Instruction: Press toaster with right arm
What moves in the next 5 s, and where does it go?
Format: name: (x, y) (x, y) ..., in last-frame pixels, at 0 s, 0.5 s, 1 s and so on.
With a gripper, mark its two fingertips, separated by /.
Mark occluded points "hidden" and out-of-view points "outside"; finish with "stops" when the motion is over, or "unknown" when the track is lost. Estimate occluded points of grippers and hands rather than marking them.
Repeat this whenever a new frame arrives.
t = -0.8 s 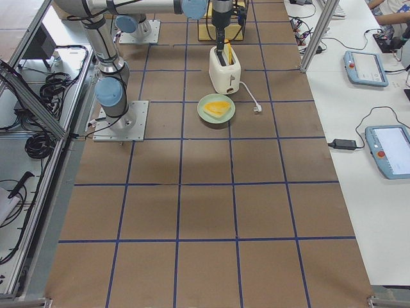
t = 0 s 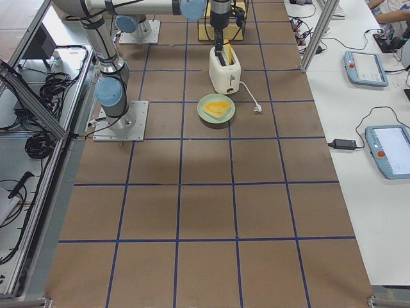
black robot gripper: (218, 53)/(218, 50) (220, 52)/(220, 49) (223, 52)/(223, 49) (230, 52)/(230, 50) (237, 53)/(236, 51) (236, 63)/(235, 63) (233, 76)/(232, 76) (233, 79)/(231, 79) (233, 81)/(231, 81) stops

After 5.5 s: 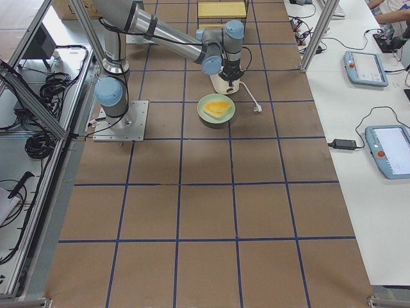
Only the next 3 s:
toaster lever: (231, 87) (231, 84) (232, 81) stops
black robot gripper: (231, 86)/(230, 86) (231, 71)/(228, 70) (232, 56)/(226, 53) (232, 41)/(224, 37) (231, 45)/(228, 38) stops

